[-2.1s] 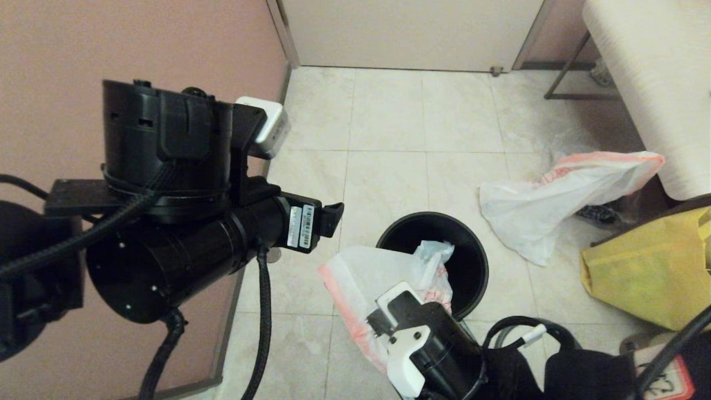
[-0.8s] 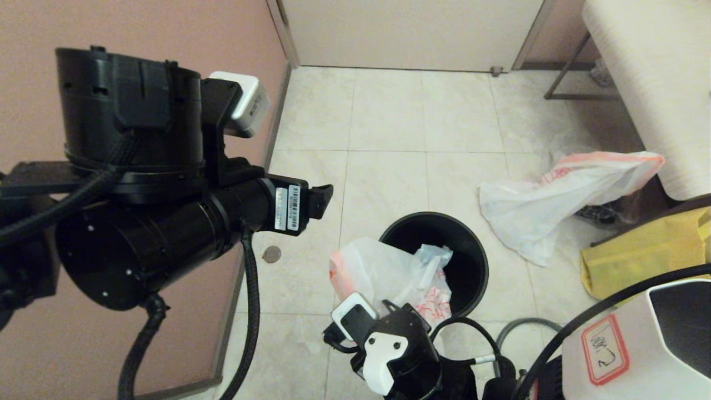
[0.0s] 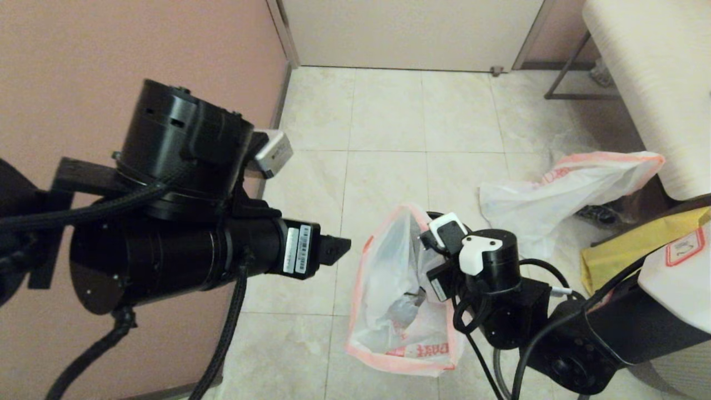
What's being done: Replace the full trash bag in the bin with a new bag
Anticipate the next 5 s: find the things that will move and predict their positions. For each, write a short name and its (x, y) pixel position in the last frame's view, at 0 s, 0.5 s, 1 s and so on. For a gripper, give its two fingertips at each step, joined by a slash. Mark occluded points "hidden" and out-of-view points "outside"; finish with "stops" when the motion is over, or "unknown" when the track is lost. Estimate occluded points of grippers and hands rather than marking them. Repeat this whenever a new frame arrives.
white plastic trash bag with red trim: (405, 293) (410, 285) (412, 282) (416, 279) (424, 273) (428, 269) (424, 284) (421, 300) (421, 318) stops
black round trash bin: (431, 270) (431, 270) (431, 270) (431, 270) (431, 270) (431, 271) (428, 288) (425, 304) (425, 326) stops
robot's left gripper: (278, 227)/(348, 242) (310, 264)/(369, 275) (340, 238)/(387, 250) (366, 230)/(382, 234) (387, 211)/(388, 211) (396, 213)/(397, 214) (384, 218)/(385, 218) (369, 242)/(370, 242) (359, 283)/(360, 283) (348, 287)/(366, 290) (337, 271)/(375, 278)
robot's right gripper: (448, 250)/(449, 249) (465, 231)/(466, 231) (469, 230)/(470, 230) (481, 228)/(482, 228) (496, 227)/(497, 227) (501, 226)/(502, 226) (493, 226)/(494, 226) (485, 234)/(486, 234) (480, 251)/(481, 251) (470, 253)/(487, 245) (466, 255)/(500, 239)

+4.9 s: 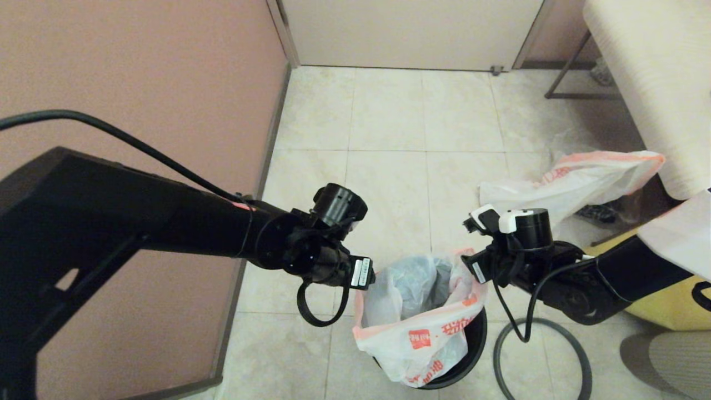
robot's left gripper: (338, 273)/(374, 280) (340, 258)/(371, 264) (342, 241)/(343, 241) (346, 238)/(347, 238) (356, 225)/(357, 225) (359, 215)/(360, 215) (354, 206)/(355, 206) (358, 218)/(359, 218) (356, 217)/(357, 217) (352, 210)/(353, 210) (352, 209)/(353, 209)
robot's right gripper: (466, 255)/(498, 240) (460, 243)/(485, 231) (436, 272)/(436, 272) (434, 310)/(435, 309) (442, 352)/(443, 351) (430, 383)/(431, 382) (413, 361)/(414, 360) (421, 367)/(421, 366) (478, 304)/(479, 304) (484, 329)/(514, 324) (483, 329)/(519, 325)

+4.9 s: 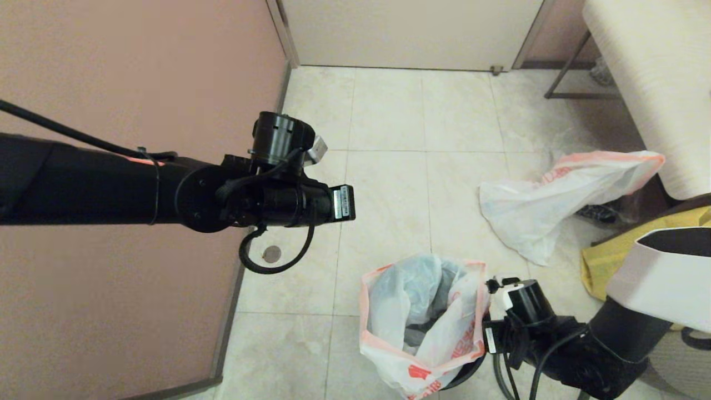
white plastic trash bag with red trim: (423, 322) (428, 323) (422, 323) (403, 318) (394, 316) (398, 313) (399, 312) (399, 312) (400, 311) (402, 308) (407, 278)
black round trash bin: (425, 329) (435, 331) (437, 327) (416, 315) (405, 308) (407, 301) (408, 300) (408, 300) (408, 299) (410, 296) (411, 275)
robot's left gripper: (352, 209)/(353, 209) (352, 209)/(353, 209) (357, 217)/(358, 217) (352, 230)/(353, 230) (343, 232)/(344, 232) (338, 234)/(339, 234) (334, 263)/(335, 263) (340, 281)/(354, 282) (334, 285)/(367, 289) (346, 288)/(368, 289) (359, 278)/(363, 277)
robot's right gripper: (482, 327)/(521, 323) (493, 319)/(499, 318) (481, 283)/(485, 281) (450, 263)/(453, 261) (421, 268)/(437, 252) (438, 260)/(467, 237) (472, 273)/(499, 264) (484, 298)/(485, 297) (474, 302)/(475, 302) (470, 299)/(471, 299) (468, 291)/(469, 290)

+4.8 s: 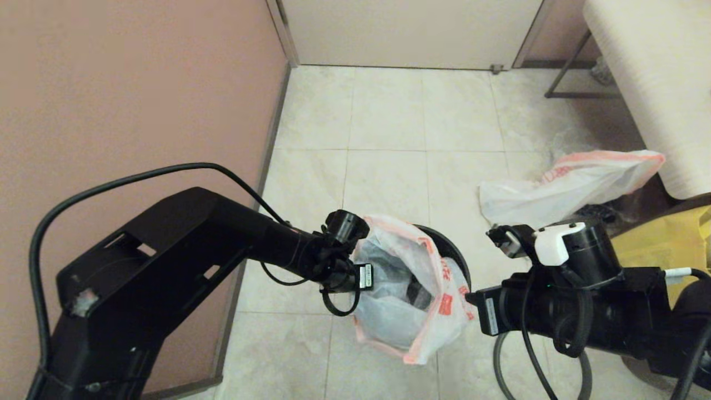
white plastic trash bag with red trim: (409, 288) (405, 264) (398, 258) (391, 255) (392, 254) (391, 256) (390, 258) (393, 255) stops
black round trash bin: (413, 283) (408, 261) (399, 254) (393, 251) (390, 250) (390, 250) (391, 251) (393, 252) stops
robot's left gripper: (359, 285)/(363, 285) (360, 267)/(363, 266) (354, 261)/(357, 260) (350, 259)/(353, 258) (346, 256)/(349, 255) (346, 256)/(350, 255) (346, 257)/(350, 256) (346, 260)/(349, 259) stops
robot's right gripper: (469, 294)/(470, 294) (457, 274)/(458, 274) (433, 265)/(433, 265) (428, 252)/(428, 251) (447, 265)/(448, 265) (441, 268)/(442, 267) (445, 279)/(446, 278) (452, 268)/(453, 268) (468, 248)/(469, 248) (470, 255)/(471, 255) (457, 236)/(458, 235)

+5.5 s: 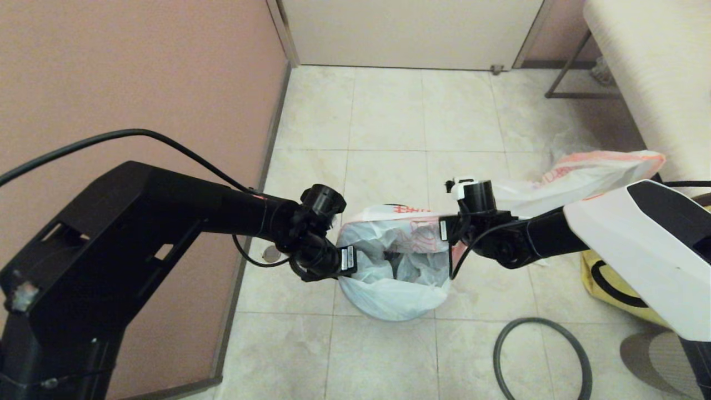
white plastic trash bag with red trim: (399, 261) (401, 264) (403, 269) (404, 273) (408, 273) (405, 278) (403, 283) (401, 280) (403, 268) (406, 250) (407, 249)
black round trash bin: (396, 264) (400, 271) (402, 277) (403, 281) (406, 281) (404, 284) (402, 286) (401, 283) (403, 272) (406, 254) (407, 253)
robot's left gripper: (345, 277)/(349, 276) (350, 287)/(354, 287) (354, 294)/(359, 294) (353, 289)/(357, 289) (354, 283)/(358, 283) (351, 289)/(355, 289) (351, 296)/(354, 295) (351, 288)/(354, 287) (356, 282)/(360, 281) (354, 266)/(364, 263) (339, 266)/(369, 258)
robot's right gripper: (458, 218)/(459, 218) (451, 207)/(452, 207) (445, 206)/(445, 206) (434, 214)/(434, 214) (438, 216)/(439, 216) (439, 223)/(439, 223) (439, 228)/(439, 228) (455, 241)/(456, 241) (470, 234)/(471, 235) (514, 266)/(515, 266) (563, 302)/(564, 302)

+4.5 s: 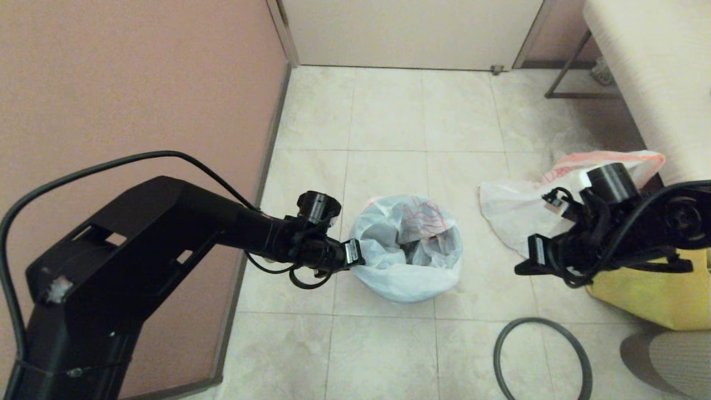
white plastic trash bag with red trim: (407, 249) (407, 249) (407, 249) (407, 249) (403, 260) (394, 287) (386, 314) (372, 318) (368, 318) (368, 317) (368, 306)
black round trash bin: (407, 253) (407, 253) (407, 253) (407, 253) (403, 264) (394, 291) (386, 318) (372, 322) (368, 322) (368, 321) (368, 309)
robot's left gripper: (353, 267)/(365, 263) (338, 264)/(369, 256) (353, 250)/(354, 250) (347, 258)/(365, 255) (345, 264)/(373, 260) (352, 286)/(356, 285) (326, 316)/(335, 315) (300, 320)/(333, 317) (303, 307)/(330, 306) (365, 306)/(366, 306) (370, 311)/(371, 311)
robot's right gripper: (518, 269)/(518, 269) (565, 303)/(566, 304) (573, 317)/(574, 318) (572, 331)/(573, 331) (571, 335)/(572, 336) (576, 341)/(577, 342) (579, 346)/(580, 346) (580, 347)/(581, 347) (570, 344)/(571, 344) (579, 344)/(579, 344) (583, 339)/(584, 340)

